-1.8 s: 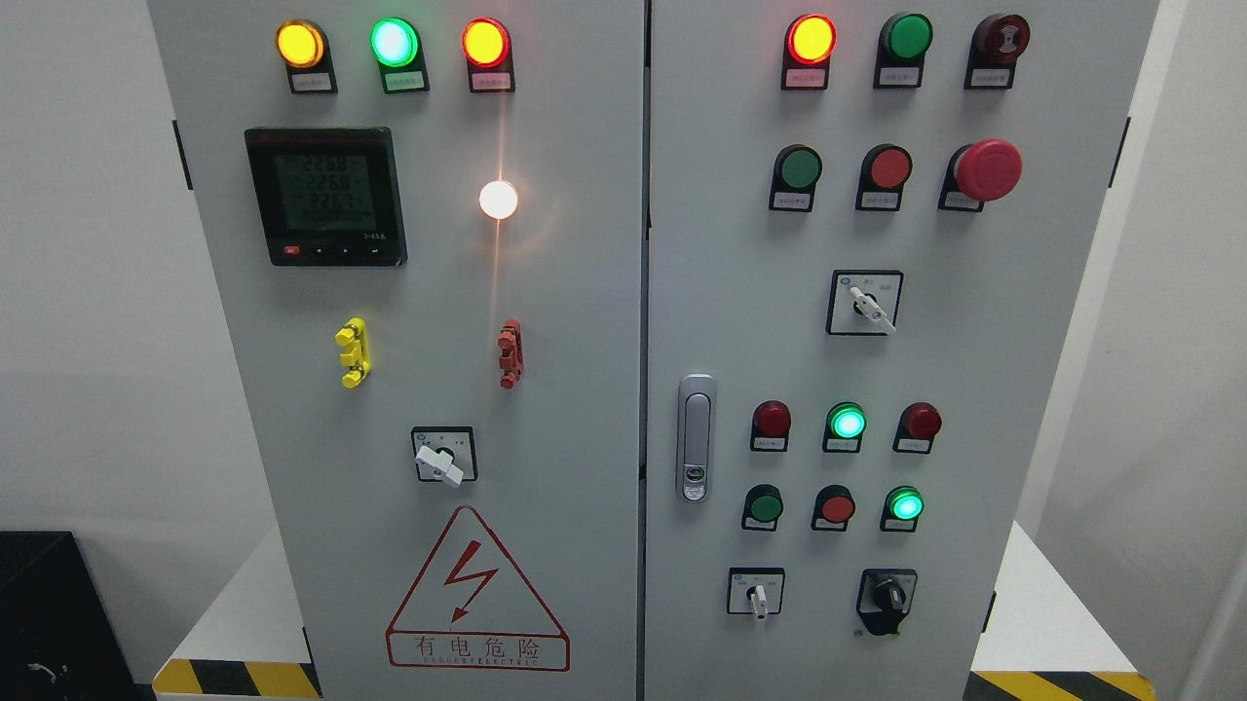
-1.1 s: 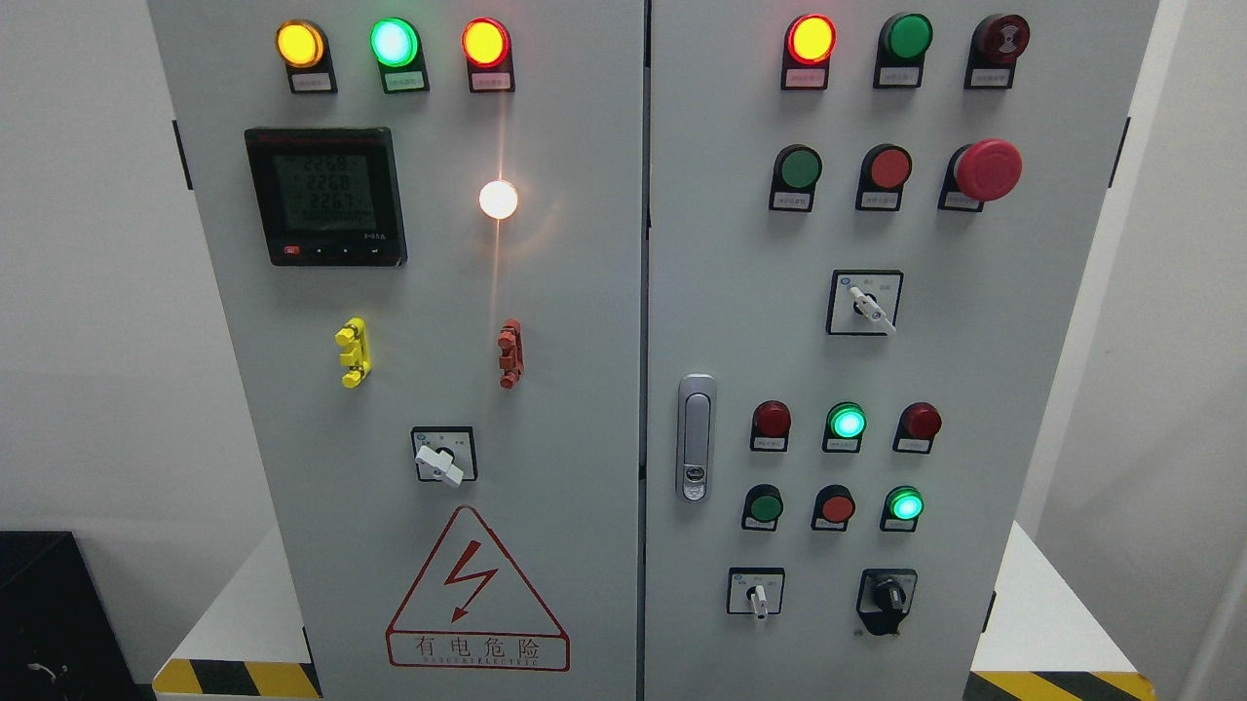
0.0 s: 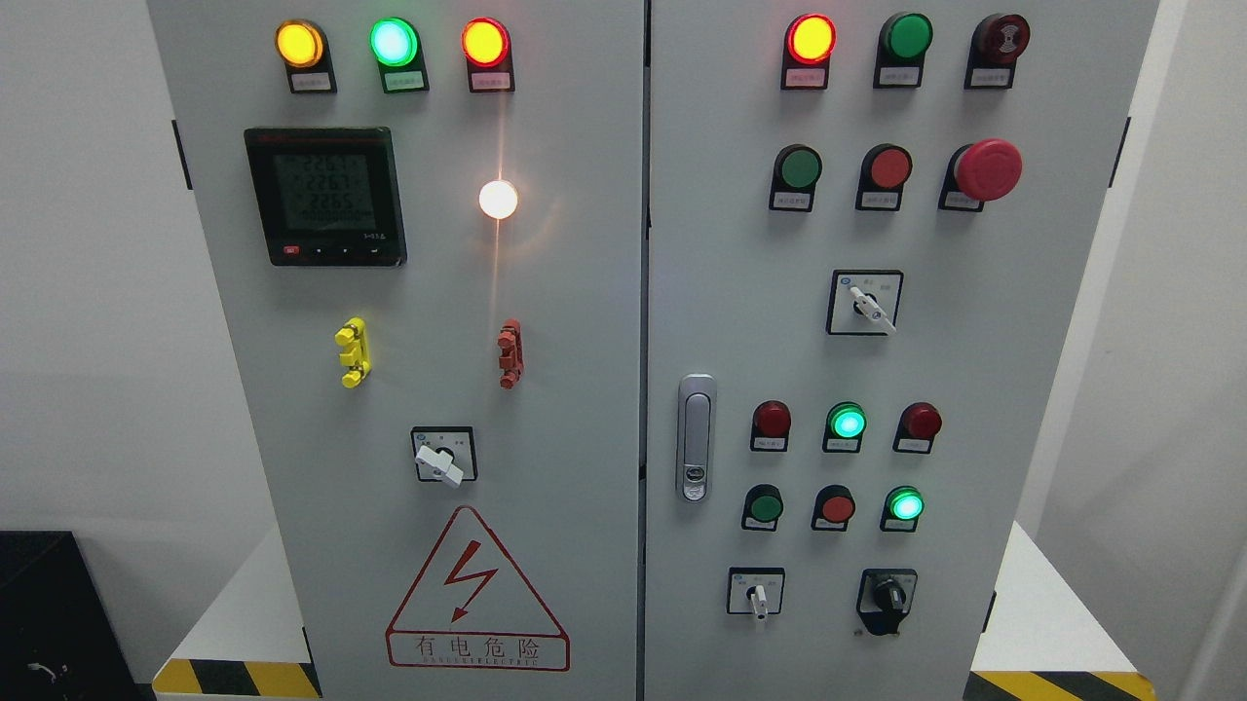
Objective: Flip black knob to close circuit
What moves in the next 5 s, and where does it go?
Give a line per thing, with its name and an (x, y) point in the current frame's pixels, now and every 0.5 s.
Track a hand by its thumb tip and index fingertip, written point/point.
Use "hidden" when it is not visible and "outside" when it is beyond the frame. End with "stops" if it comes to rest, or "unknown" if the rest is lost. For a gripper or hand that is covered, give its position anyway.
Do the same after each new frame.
right robot hand: outside outside outside outside outside outside outside outside (848, 695)/(920, 699) (846, 668)/(918, 694) (846, 641)/(916, 682)

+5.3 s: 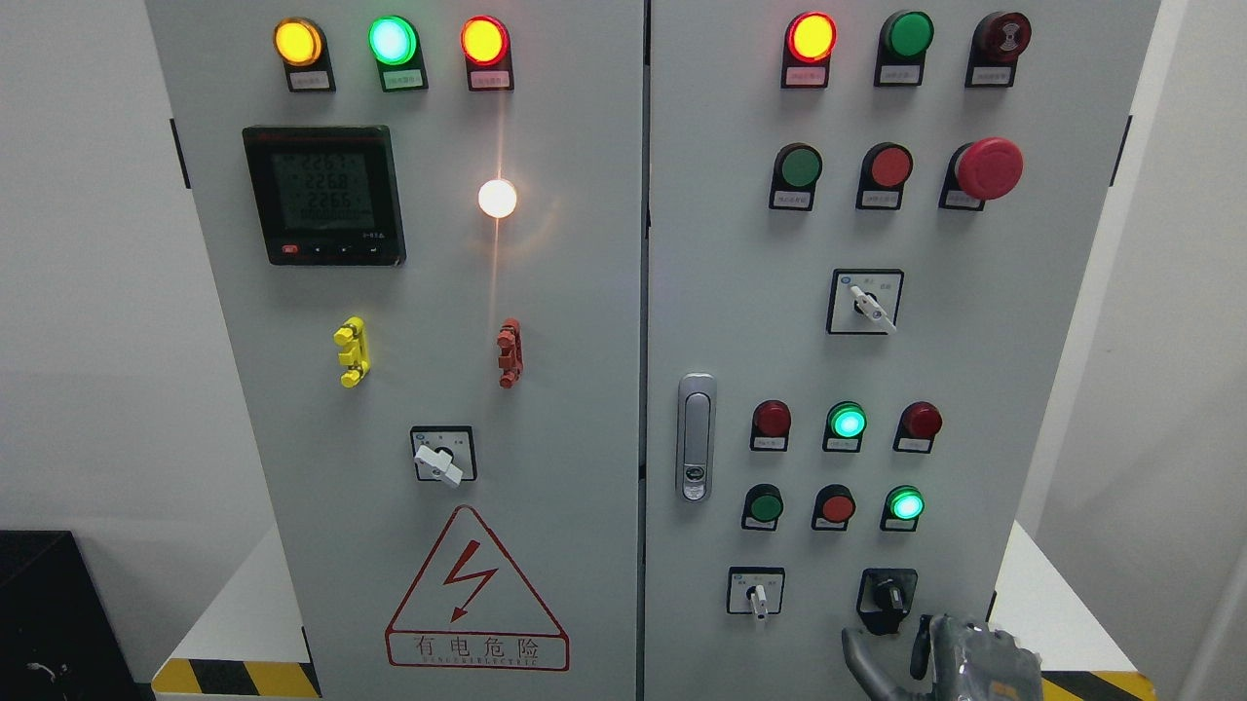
right robot hand: (848, 633)/(918, 674) (856, 628)/(925, 668) (866, 622)/(935, 665) (872, 621)/(940, 665) (876, 621)/(946, 662) (881, 620)/(952, 661) stops

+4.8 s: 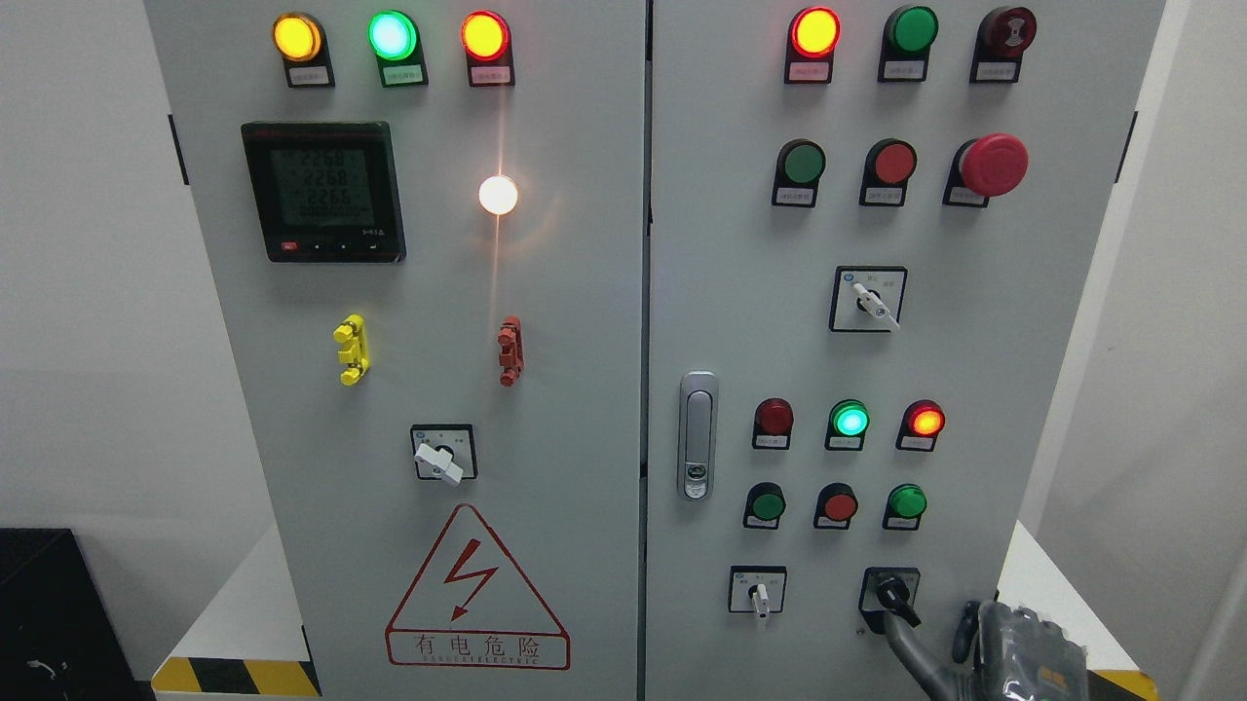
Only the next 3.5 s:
right robot hand: (890, 619)/(959, 658) (881, 613)/(949, 654) (871, 631)/(930, 671) (861, 649)/(912, 687) (858, 665)/(903, 695) (865, 679)/(910, 689) (872, 693)/(917, 683) (877, 699)/(922, 680)

